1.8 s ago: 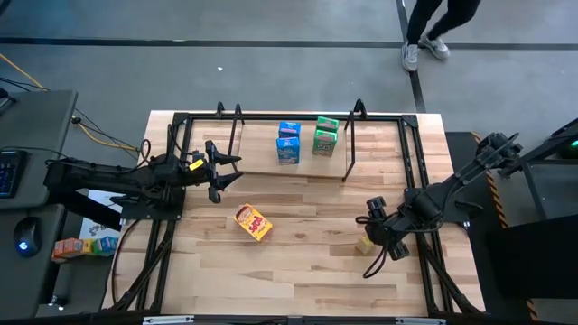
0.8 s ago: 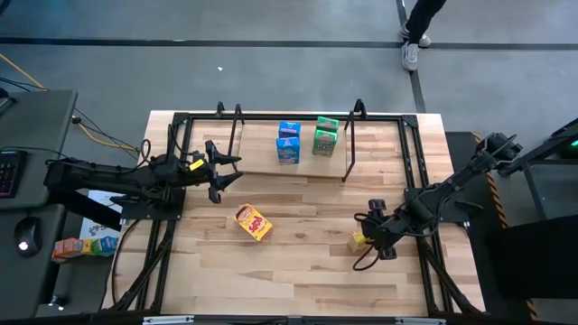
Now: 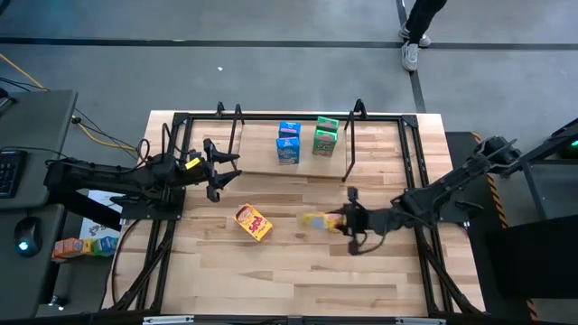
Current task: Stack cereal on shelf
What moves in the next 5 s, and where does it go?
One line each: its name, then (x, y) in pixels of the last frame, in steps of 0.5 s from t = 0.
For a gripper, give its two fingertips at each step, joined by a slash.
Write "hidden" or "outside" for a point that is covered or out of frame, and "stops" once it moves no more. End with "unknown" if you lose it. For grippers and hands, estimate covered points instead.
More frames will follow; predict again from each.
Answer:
yellow cereal box: (317, 221) (299, 196) (280, 170) (262, 147) (251, 135) (254, 133) (255, 135) (256, 137) (257, 139) (264, 143) (265, 143)
robot's left gripper: (240, 156)/(242, 170) (230, 164)/(227, 179) (224, 166)/(220, 181) stops
robot's right gripper: (325, 223)/(325, 217) (279, 191)/(279, 186) (264, 160)/(265, 156) (263, 155)/(264, 150) (256, 131)/(258, 126) (256, 134)/(257, 130) (260, 139)/(261, 135) (263, 139)/(264, 135) (259, 142)/(261, 134) (257, 141)/(260, 130) (257, 126)/(260, 114)

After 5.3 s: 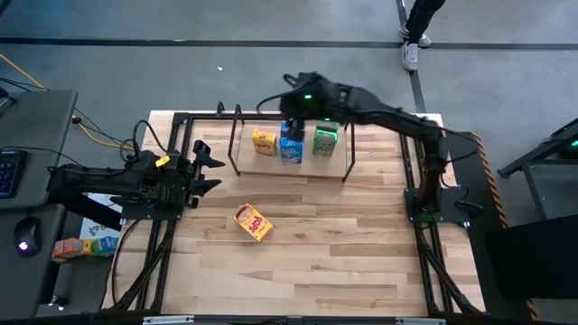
robot's left gripper: (226, 164)/(223, 180) (226, 161)/(223, 177) (227, 162)/(225, 178) (227, 162)/(225, 178) (227, 162)/(225, 178) (232, 165)/(230, 180) (250, 190)/(248, 204) (243, 196)/(244, 201) (244, 204)/(244, 204) (242, 211)/(242, 211) (246, 226)/(246, 226)
robot's right gripper: (279, 115)/(282, 101) (297, 104)/(302, 88) (327, 118)/(333, 104) (329, 173)/(332, 159) (321, 193)/(322, 178) (320, 188)/(322, 172) (318, 190)/(320, 175) (310, 203)/(312, 193) (287, 231)/(287, 231) (270, 240)/(270, 240) (276, 236)/(276, 236)

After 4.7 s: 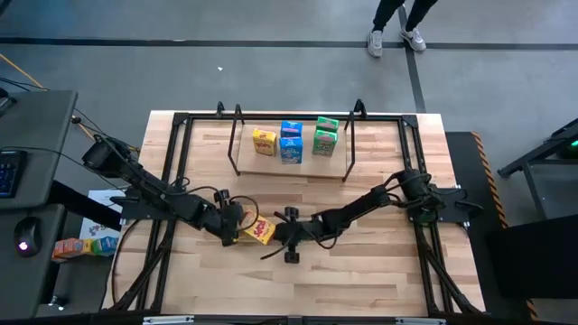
robot's left gripper: (242, 217)/(242, 217) (246, 228)/(246, 228) (250, 229)/(250, 229) (262, 228)/(262, 228) (248, 202)/(248, 202) (251, 202)/(252, 207) (258, 202)/(257, 221) (255, 208)/(256, 223) (255, 208)/(262, 224) (257, 210)/(266, 225) (260, 215)/(269, 230)
robot's right gripper: (273, 237)/(273, 237) (277, 233)/(277, 233) (268, 236)/(268, 236) (261, 229)/(261, 229) (265, 215)/(265, 215) (291, 199)/(291, 199) (295, 196)/(295, 196) stops

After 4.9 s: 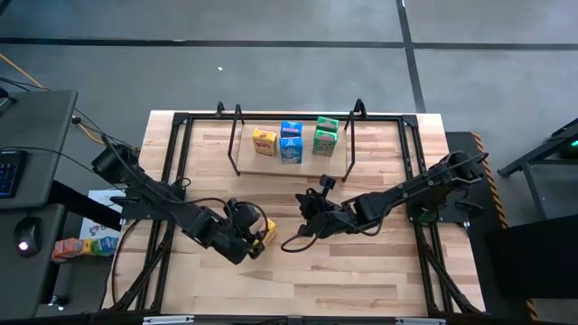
yellow cereal box: (265, 232) (267, 234) (267, 234) (264, 232) (263, 230) (263, 230) (262, 220) (255, 177) (262, 155) stops
robot's left gripper: (260, 215)/(269, 230) (262, 219)/(271, 233) (263, 219)/(271, 234) (262, 218)/(270, 233) (262, 221)/(271, 235) (263, 220)/(270, 235) (264, 220)/(267, 228) (255, 172)/(257, 181) (264, 153)/(264, 161) (267, 152)/(267, 159) (266, 147)/(266, 154)

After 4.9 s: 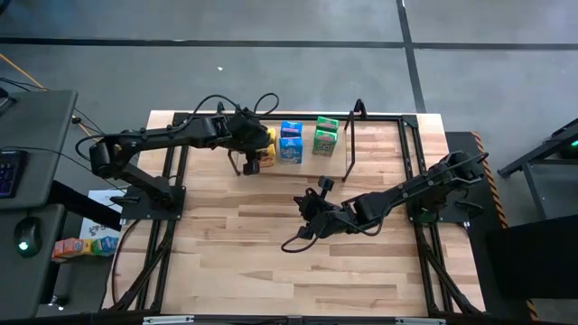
robot's left gripper: (266, 147)/(266, 154) (264, 143)/(265, 155) (263, 142)/(264, 156) (264, 131)/(267, 146) (248, 157)/(248, 173) (234, 173)/(233, 188) (233, 179)/(233, 192) (233, 184)/(233, 184) stops
robot's right gripper: (294, 198)/(294, 198) (294, 198)/(294, 198) (294, 198)/(294, 198) (294, 198)/(294, 198) (294, 197)/(294, 197) (293, 197)/(293, 197) (303, 196)/(303, 196) (337, 193)/(337, 193) (351, 187)/(351, 187) (356, 185)/(356, 185) (356, 182)/(356, 182)

